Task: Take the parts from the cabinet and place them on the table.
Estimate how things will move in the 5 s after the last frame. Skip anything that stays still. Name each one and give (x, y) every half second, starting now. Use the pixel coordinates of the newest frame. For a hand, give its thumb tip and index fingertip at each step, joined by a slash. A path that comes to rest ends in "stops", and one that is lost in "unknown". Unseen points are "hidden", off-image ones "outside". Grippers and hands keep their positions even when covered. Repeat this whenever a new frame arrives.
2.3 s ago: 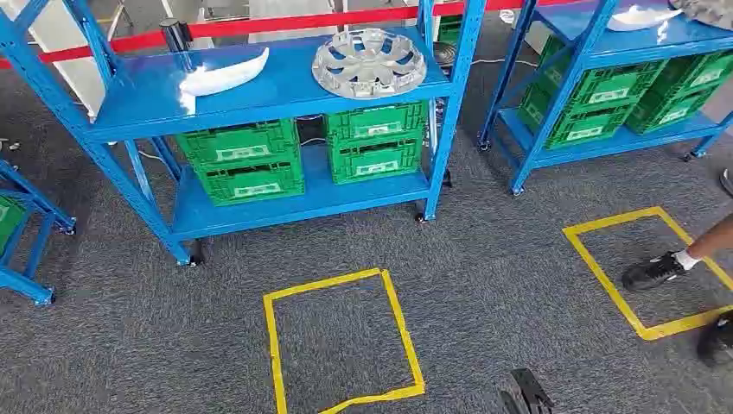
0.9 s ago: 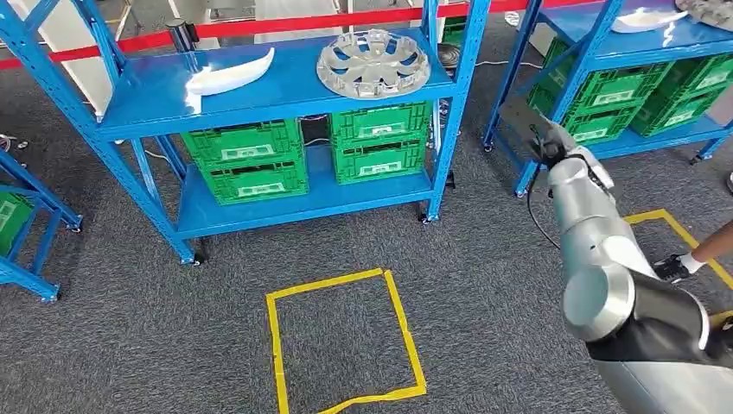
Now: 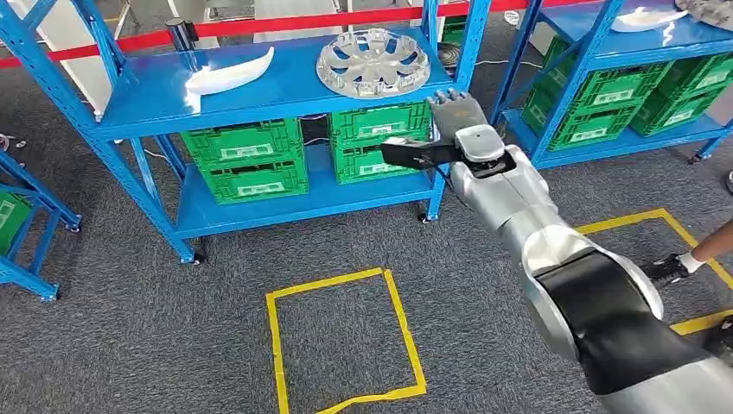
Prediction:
silver wheel hubcap: (373, 65) (373, 65) (366, 65) (362, 72) (371, 87) (372, 104) (374, 118) (380, 133) (380, 147) (377, 161) (396, 170)
right robot hand: (433, 121)/(428, 98) (411, 136)/(404, 111) (398, 146)/(388, 122) (391, 154)/(381, 129) (388, 162)/(377, 137) (379, 165)/(366, 139) (377, 171)/(364, 144) (375, 177)/(363, 150) (375, 181)/(364, 153) (380, 188)/(370, 159) (385, 198)/(374, 168)

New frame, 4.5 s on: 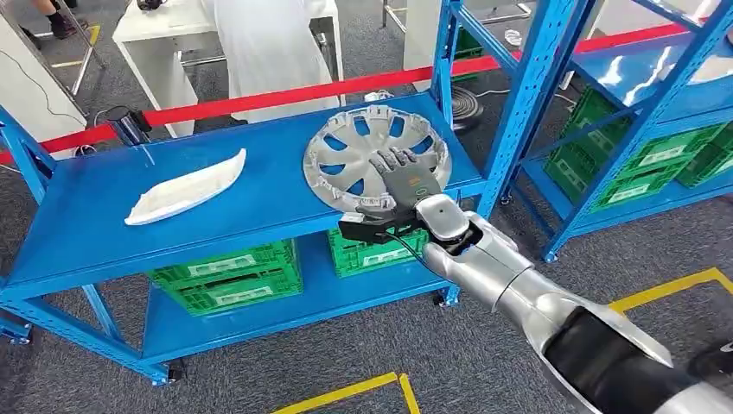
silver wheel hubcap: (377, 161) (396, 170) (399, 177) (401, 183) (400, 184) (401, 185) (402, 185) (401, 186) (387, 181) (380, 165) (374, 137)
right robot hand: (380, 188)/(370, 159) (385, 198)/(374, 168) (391, 208)/(382, 179) (398, 220)/(389, 192) (404, 234)/(395, 210) (407, 234)/(398, 213) (407, 231)/(401, 218) (405, 228)/(400, 218) (395, 211)/(386, 197) (385, 182)/(375, 162) (378, 160)/(366, 142)

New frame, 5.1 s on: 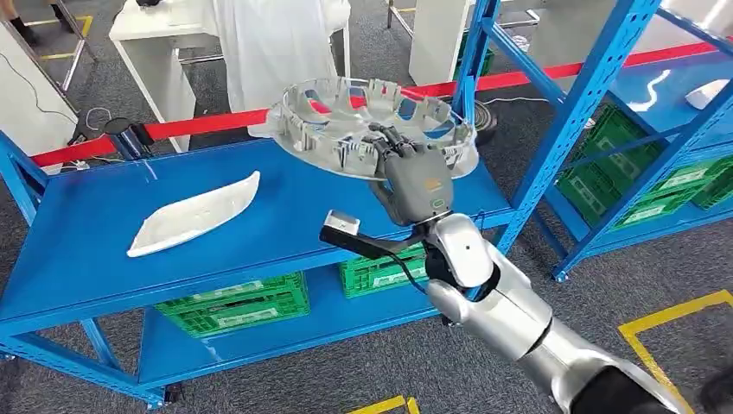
silver wheel hubcap: (372, 130) (360, 112) (347, 111) (343, 115) (349, 122) (351, 128) (353, 132) (358, 138) (362, 145) (361, 144) (356, 143)
right robot hand: (377, 156)/(364, 138) (364, 146)/(349, 126) (354, 147)/(338, 127) (350, 150)/(333, 130) (353, 156)/(337, 136) (354, 161)/(338, 140) (354, 164)/(338, 144) (358, 173)/(342, 152) stops

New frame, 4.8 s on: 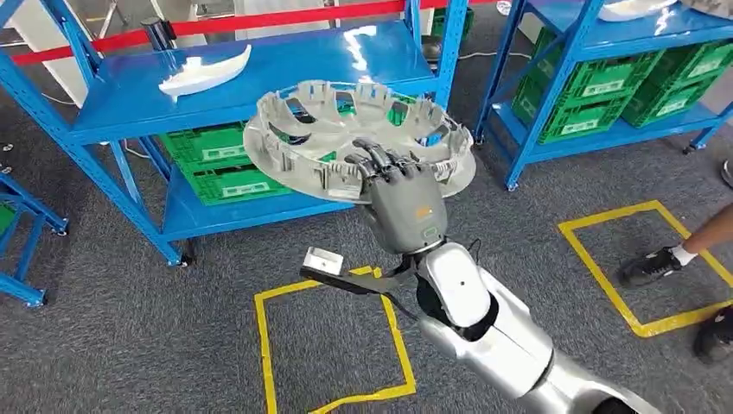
silver wheel hubcap: (360, 143) (351, 143) (348, 144) (349, 145) (354, 149) (365, 156) (372, 159) (370, 157) (372, 156) (368, 158) (362, 162)
right robot hand: (362, 178)/(346, 158) (353, 177)/(337, 156) (350, 176)/(334, 156) (350, 177)/(334, 156) (354, 180)/(338, 159) (363, 186)/(347, 166) (367, 190)/(351, 169) (366, 189)/(350, 168) (365, 190)/(349, 169) (362, 193)/(346, 172) (357, 196)/(341, 175)

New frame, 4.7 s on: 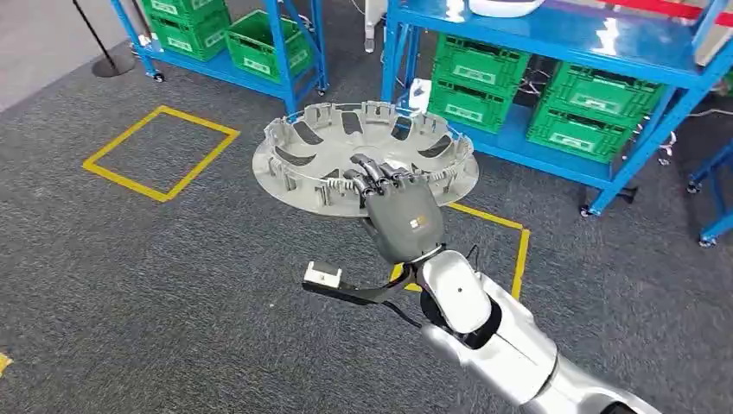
silver wheel hubcap: (365, 160) (359, 163) (353, 167) (342, 159) (334, 154) (331, 155) (329, 157) (347, 157) (354, 154) stops
right robot hand: (361, 194)/(345, 174) (355, 197)/(339, 176) (349, 199)/(332, 179) (339, 192)/(322, 171) (332, 187)/(315, 166) (328, 188)/(311, 168) (326, 189)/(309, 168) (342, 186)/(325, 166) (349, 185)/(332, 165) (352, 190)/(334, 169) (354, 190)/(337, 170)

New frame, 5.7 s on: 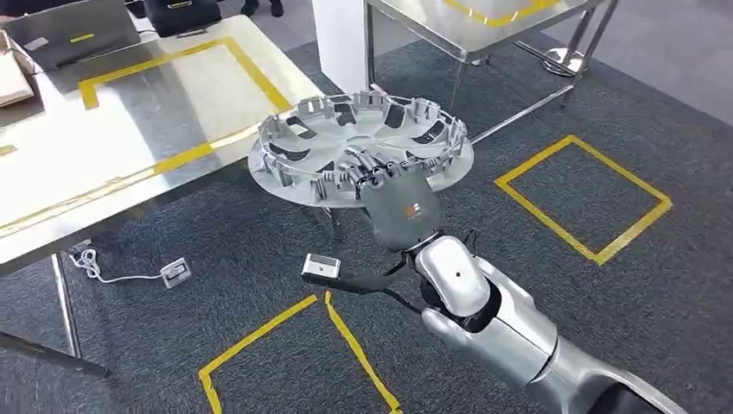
silver wheel hubcap: (361, 150) (353, 149) (350, 146) (341, 136) (339, 134) (342, 137) (344, 137) (353, 141) (365, 143) (361, 140) (360, 138)
right robot hand: (356, 185)/(339, 165) (355, 185)/(338, 165) (350, 182)/(332, 161) (342, 173)/(325, 152) (341, 170)/(324, 150) (344, 172)/(326, 152) (345, 174)/(328, 153) (354, 178)/(338, 158) (366, 179)/(350, 158) (364, 175)/(348, 154) (360, 172)/(344, 151)

